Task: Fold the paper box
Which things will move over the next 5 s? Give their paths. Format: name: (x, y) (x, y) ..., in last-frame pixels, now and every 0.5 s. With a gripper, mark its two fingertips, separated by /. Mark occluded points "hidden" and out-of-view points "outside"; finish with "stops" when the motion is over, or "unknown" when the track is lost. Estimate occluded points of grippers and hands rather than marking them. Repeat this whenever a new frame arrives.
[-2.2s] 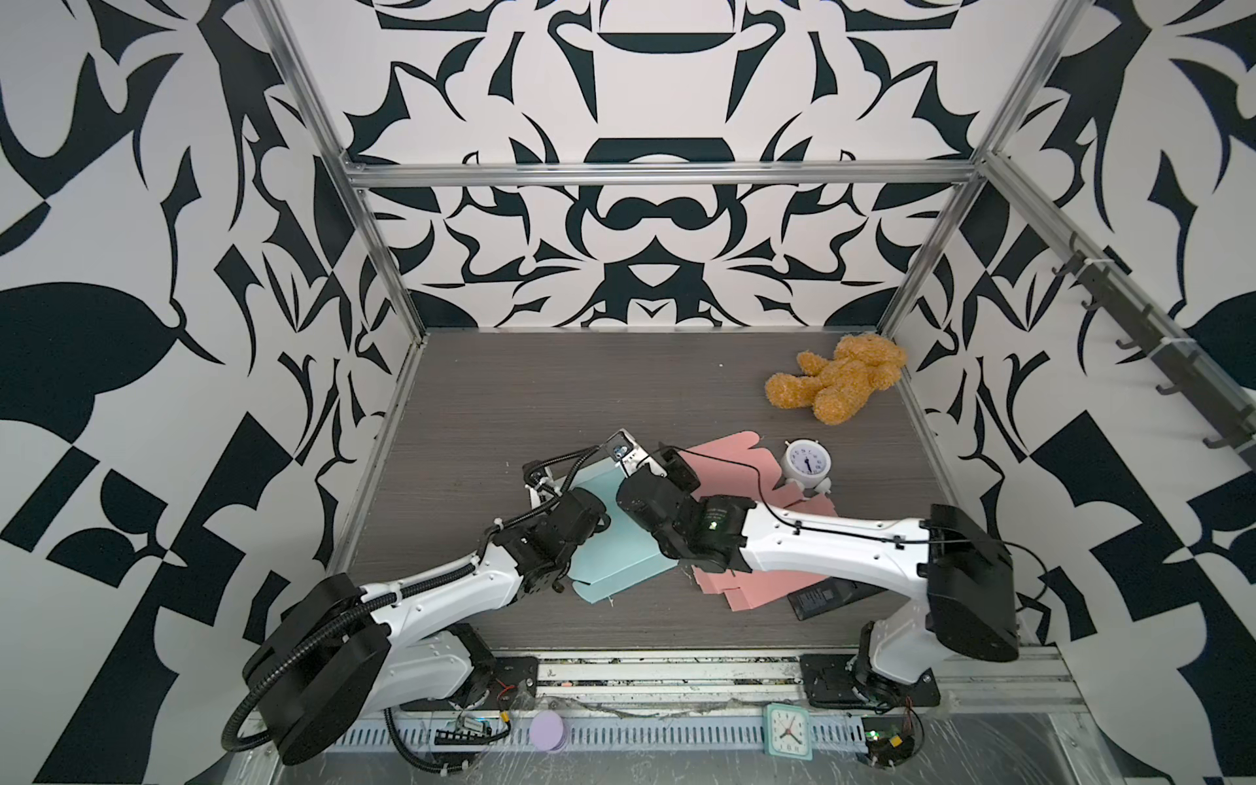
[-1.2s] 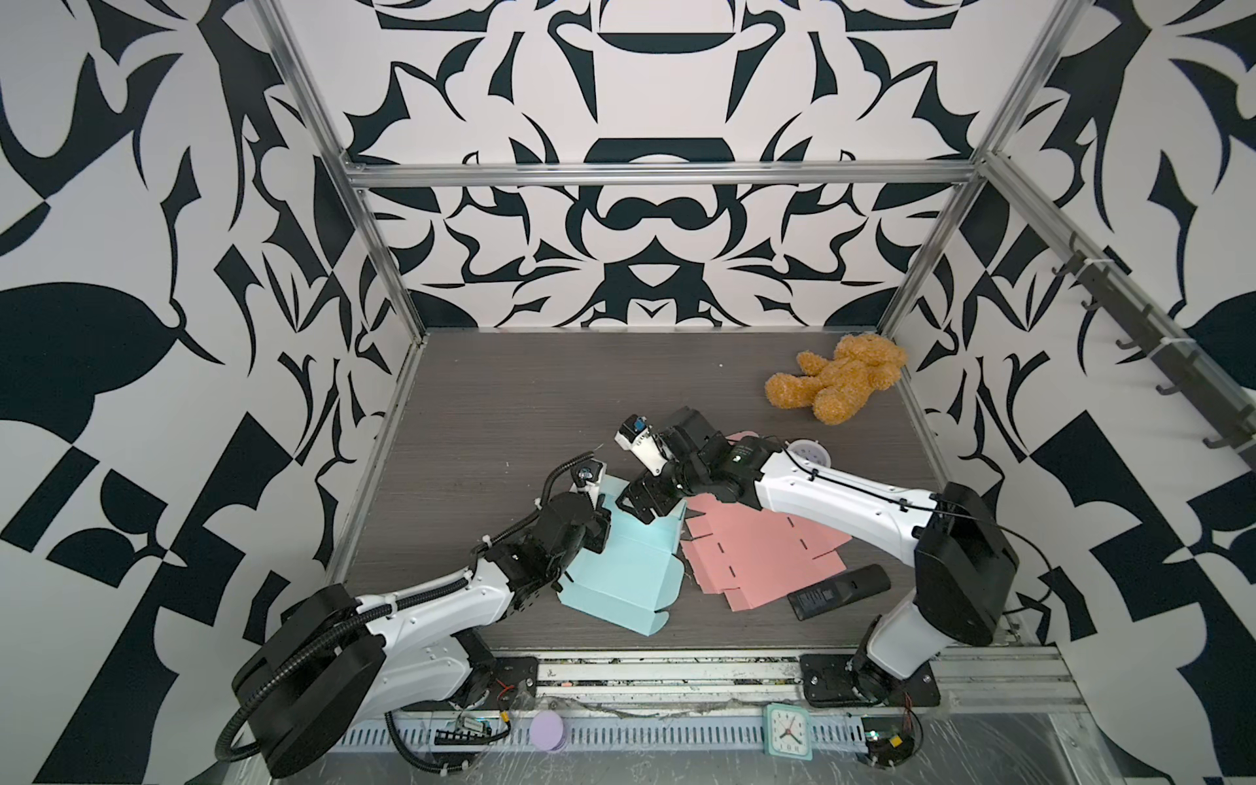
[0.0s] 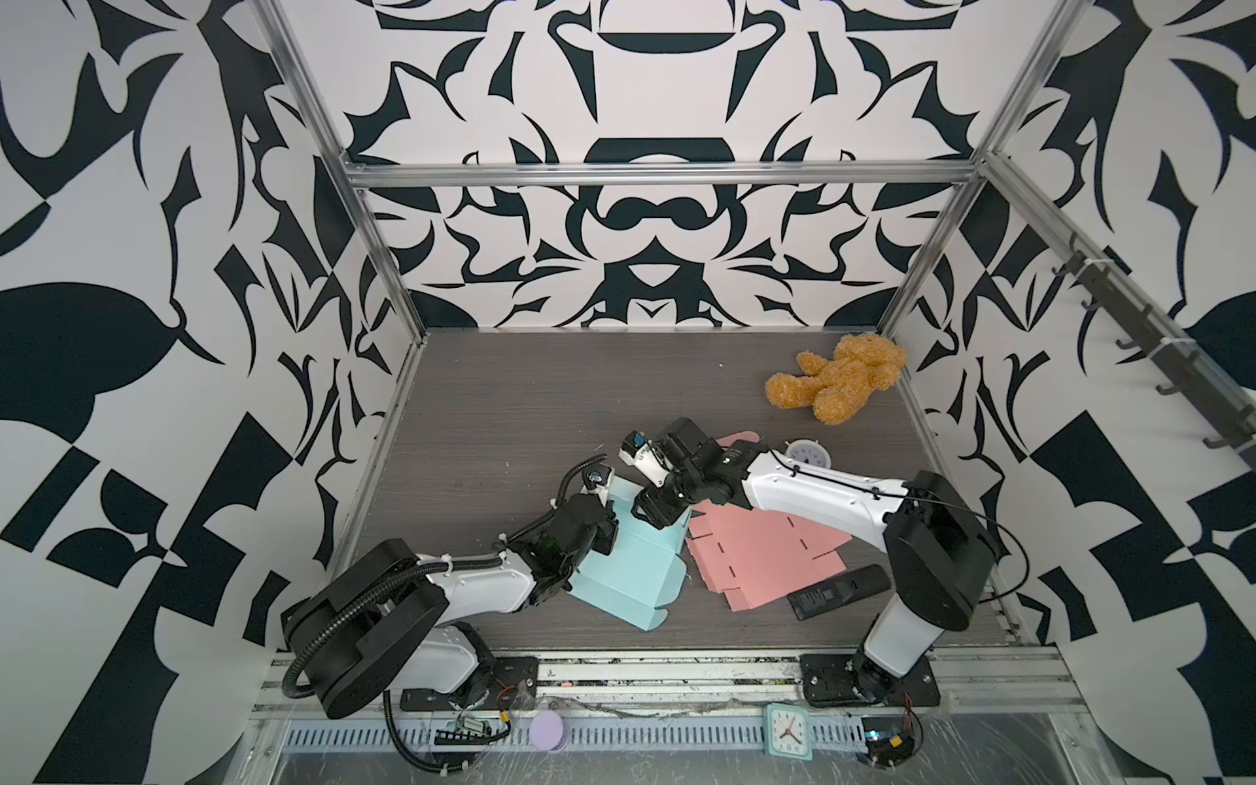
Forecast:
light blue paper box: (634, 553) (634, 547) (634, 534) (627, 519) (620, 512) (620, 510) (620, 510) (612, 506) (610, 502) (612, 514) (610, 516)
robot's left gripper: (603, 500)/(612, 504) (597, 506)/(613, 512) (575, 510)/(600, 513) (532, 552)/(577, 540) (554, 553)/(586, 537) (568, 541)/(578, 534) (569, 532)/(571, 531) (565, 508)/(567, 507) (577, 487)/(579, 488) (580, 496)/(583, 497) (581, 496)/(583, 498)
robot's right gripper: (634, 513)/(655, 492) (640, 511)/(658, 492) (648, 500)/(663, 488) (643, 494)/(657, 487) (641, 492)/(655, 487) (641, 493)/(657, 489) (645, 502)/(673, 494) (664, 482)/(701, 469) (632, 466)/(651, 433) (622, 461)/(628, 431) (620, 466)/(622, 447)

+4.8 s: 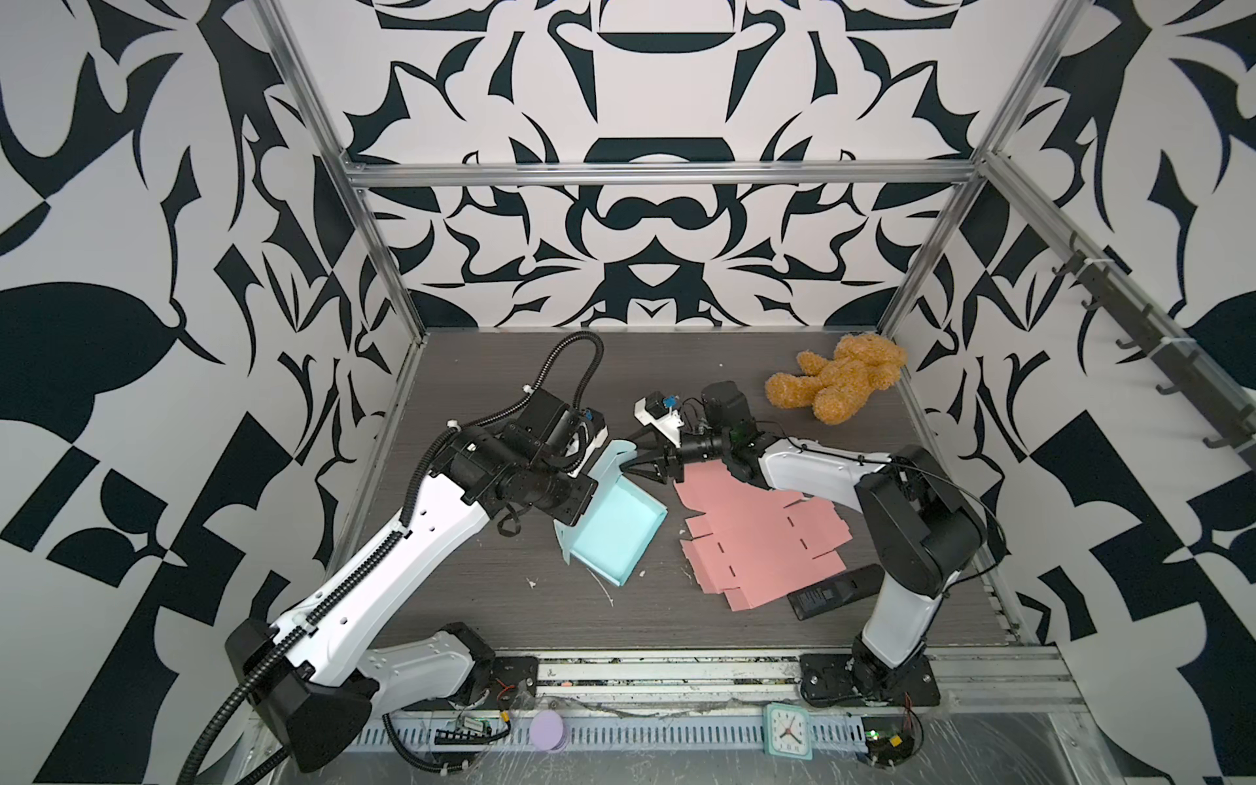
light blue paper box: (610, 516) (608, 516) (605, 516) (603, 516) (606, 508) (605, 504) (606, 502) (606, 500) (606, 498) stops
robot's left gripper: (581, 497)/(583, 498) (580, 496)/(582, 497) (574, 491)/(579, 494) (552, 490)/(590, 507) (530, 510)/(581, 515) (540, 503)/(566, 501) (548, 508)/(557, 508) (551, 508)/(554, 508) stops
robot's right gripper: (620, 468)/(623, 445) (620, 461)/(622, 448) (623, 465)/(623, 460) (630, 471)/(630, 469) (634, 468)/(635, 466) (636, 465)/(637, 464) (636, 465)/(638, 460) (636, 461)/(640, 453) (631, 455)/(634, 450) stops

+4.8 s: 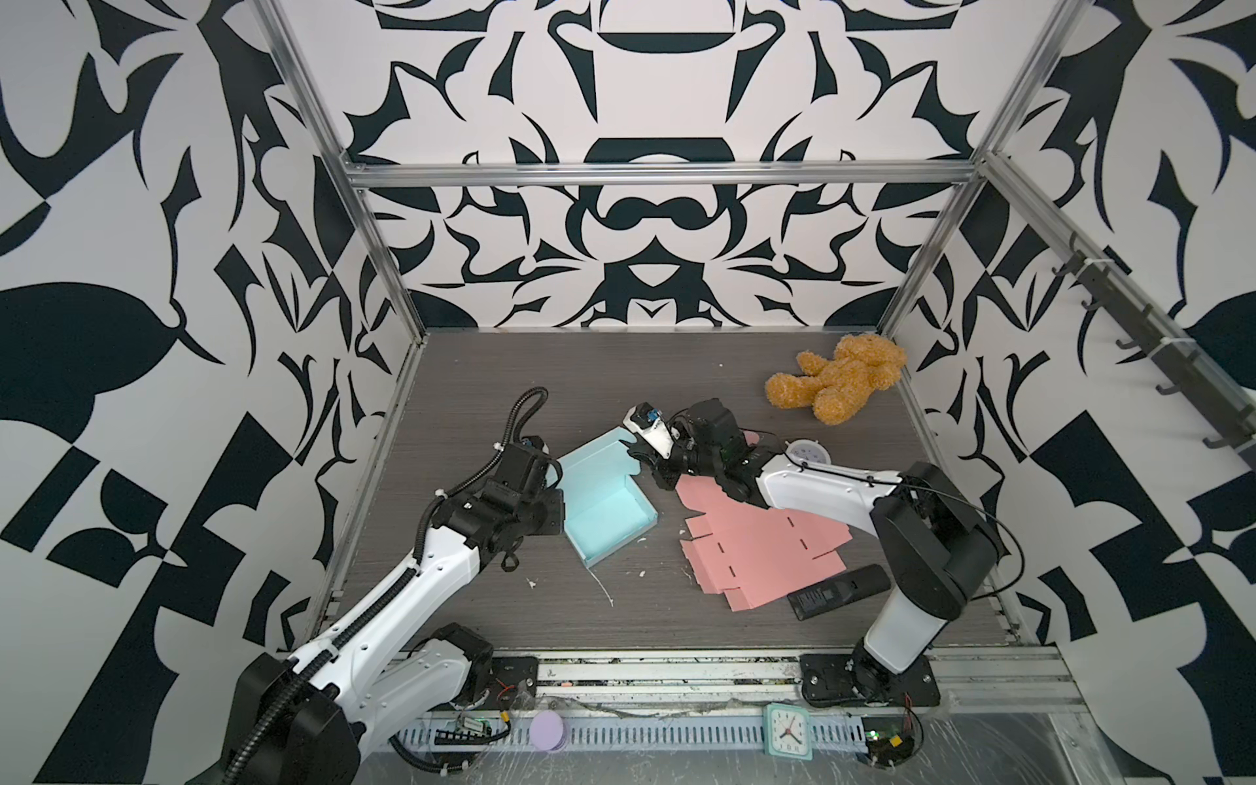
robot's left gripper: (550, 507)/(553, 507) (549, 477)/(552, 477) (556, 474)/(559, 474) (562, 479)/(565, 479) (569, 487)/(572, 487) (572, 493)/(575, 493) (572, 494)/(576, 494) (573, 494)/(580, 495) (568, 505)/(607, 507) (562, 532)/(613, 535) (556, 525)/(609, 529)
robot's right gripper: (628, 453)/(629, 452) (627, 462)/(630, 457) (629, 468)/(634, 464) (633, 474)/(639, 469) (644, 487)/(650, 480) (656, 502)/(679, 481) (654, 470)/(682, 447) (633, 480)/(659, 458) stops

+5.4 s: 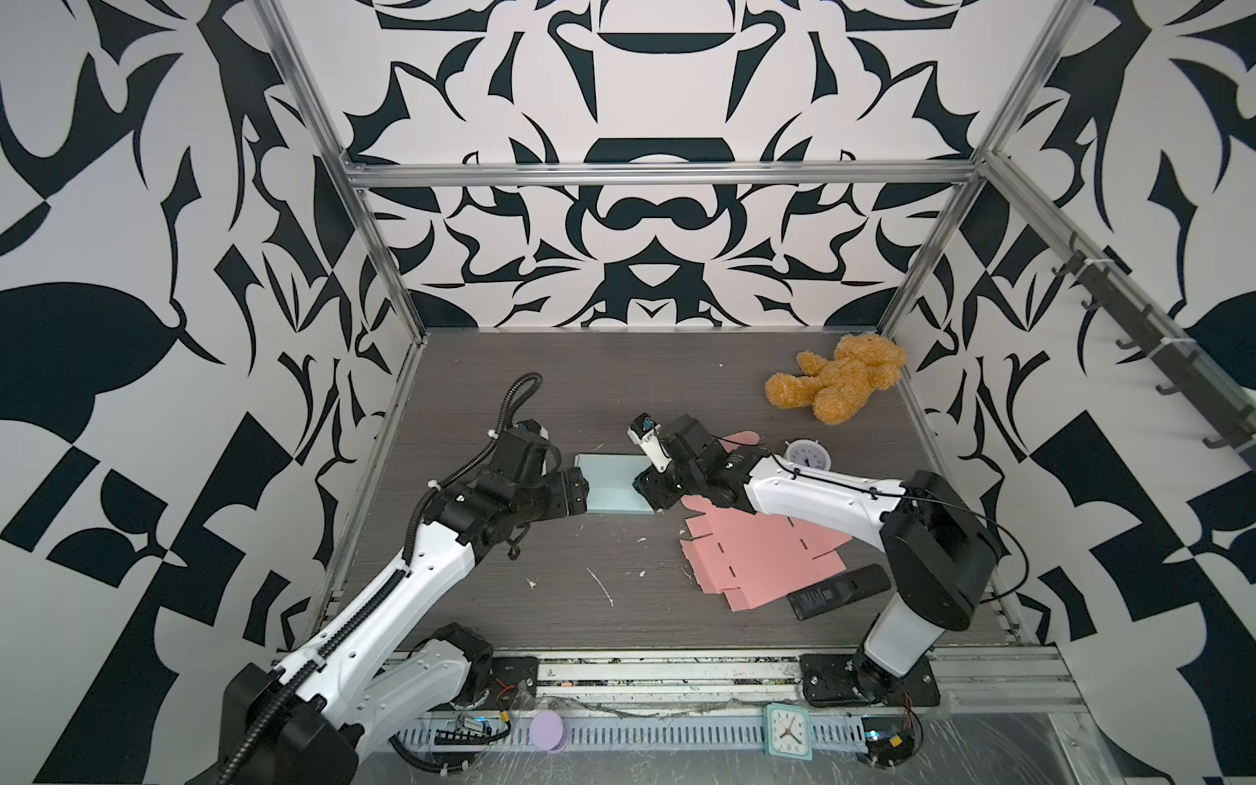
robot's left gripper: (541, 495)/(588, 488) (558, 491)/(589, 484) (564, 493)/(588, 487) (566, 496)/(585, 491) (566, 497)/(583, 493) (558, 498)/(584, 492) (561, 498)/(588, 493) (564, 510)/(594, 504) stops
robot's right gripper: (636, 485)/(661, 464) (641, 486)/(666, 467) (643, 488)/(667, 471) (643, 492)/(667, 476) (643, 493)/(666, 477) (650, 479)/(676, 462) (658, 510)/(685, 496) (645, 523)/(675, 510) (637, 533)/(669, 519) (634, 535)/(665, 521) (639, 528)/(674, 511)

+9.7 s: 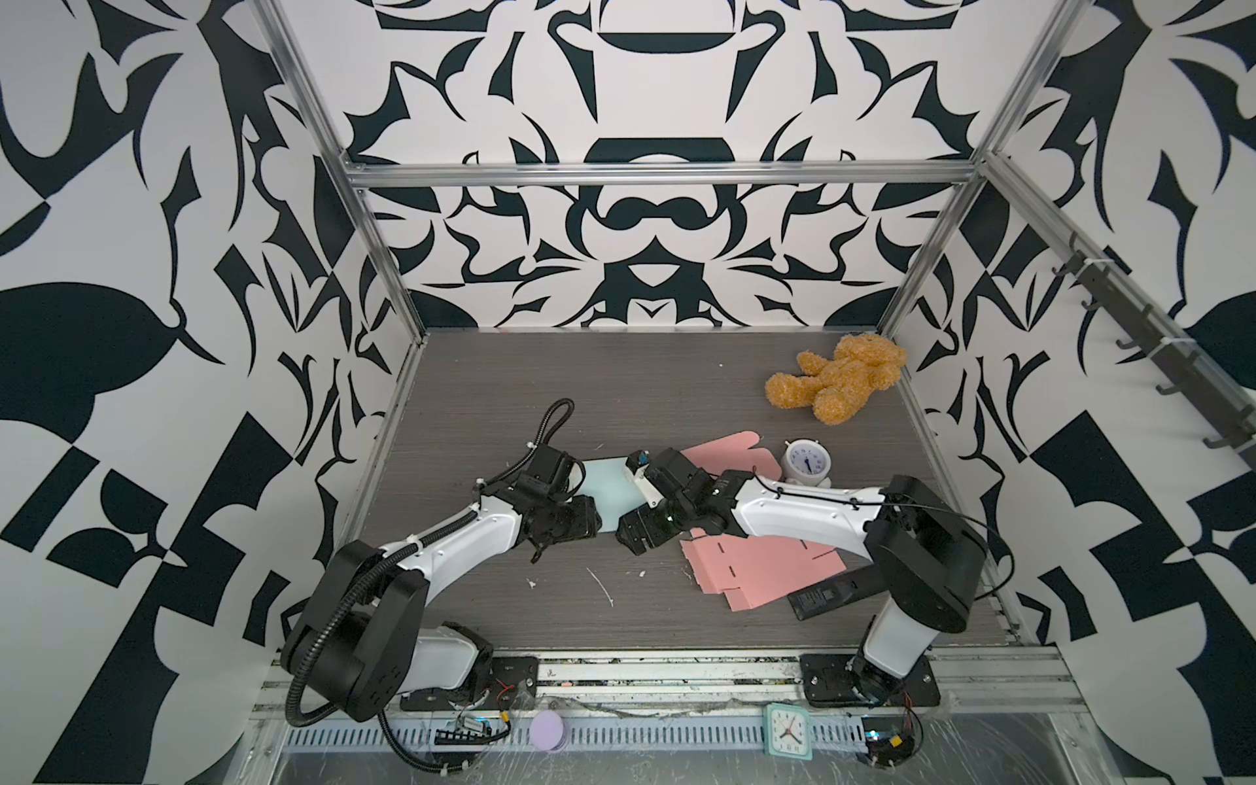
robot's left gripper: (574, 529)/(601, 524) (573, 528)/(600, 524) (563, 522)/(596, 517) (567, 484)/(599, 478) (569, 486)/(600, 480) (573, 484)/(602, 479) (569, 489)/(601, 483) (559, 474)/(593, 467) (577, 452)/(604, 446) (581, 478)/(606, 472) (577, 498)/(602, 491)
robot's right gripper: (618, 537)/(655, 516) (622, 540)/(656, 520) (622, 537)/(655, 516) (625, 532)/(659, 511) (627, 522)/(660, 503) (631, 514)/(656, 496) (637, 510)/(661, 491) (651, 497)/(675, 481) (650, 501)/(658, 496) (646, 511)/(652, 508) (642, 504)/(648, 501)

